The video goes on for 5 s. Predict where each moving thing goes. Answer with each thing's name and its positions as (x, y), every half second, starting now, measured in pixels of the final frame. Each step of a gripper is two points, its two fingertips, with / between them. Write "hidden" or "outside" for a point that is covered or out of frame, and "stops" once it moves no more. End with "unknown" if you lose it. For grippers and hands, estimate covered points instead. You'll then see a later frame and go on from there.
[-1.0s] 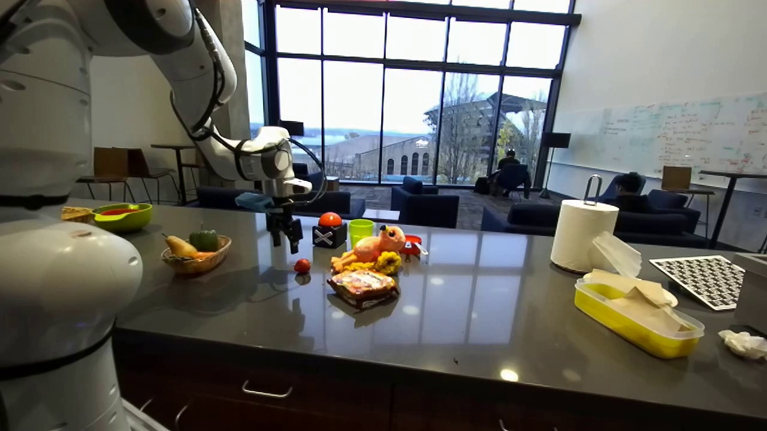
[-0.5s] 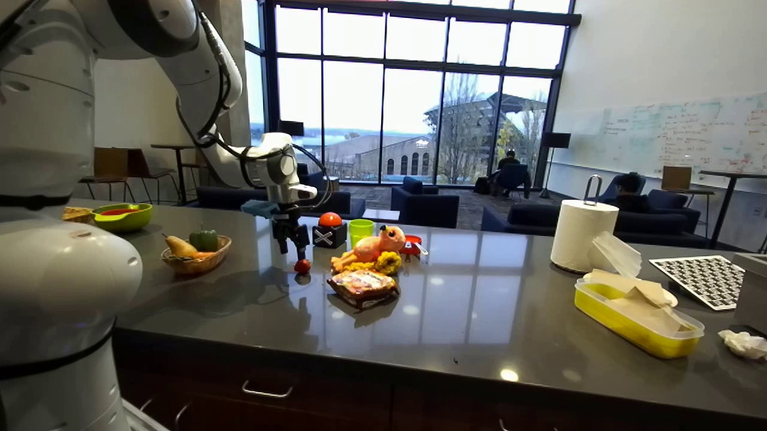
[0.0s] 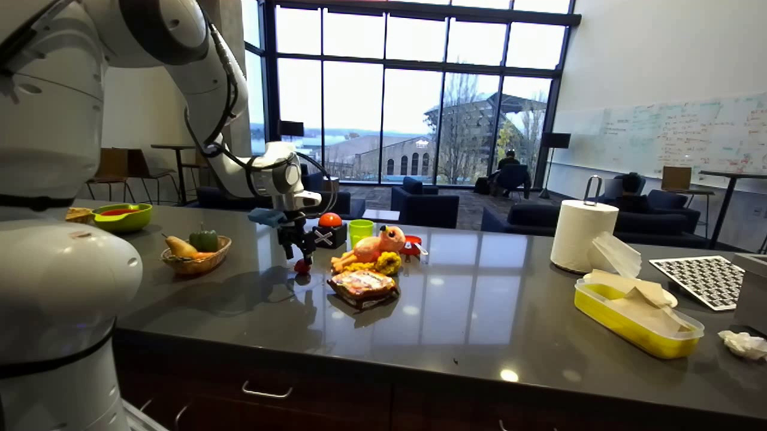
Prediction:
small red fruit: (302, 267) (300, 264) (299, 262) (292, 257) (268, 245) (243, 238) (221, 237) (214, 243) stops
robot gripper: (290, 259)/(308, 267) (291, 259)/(305, 266) (292, 259)/(303, 265) (288, 257)/(296, 262) (264, 245)/(273, 249) (237, 238)/(249, 242) (213, 235)/(229, 238) (206, 238)/(226, 242) (202, 241)/(224, 244) stops

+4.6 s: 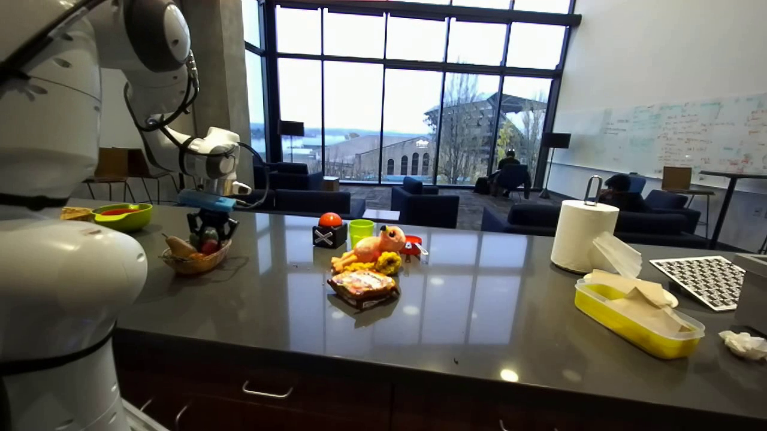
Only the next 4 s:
robot gripper: (197, 245)/(222, 247) (197, 243)/(226, 244) (198, 240)/(231, 242) (199, 238)/(234, 242) (201, 242)/(235, 248) stops

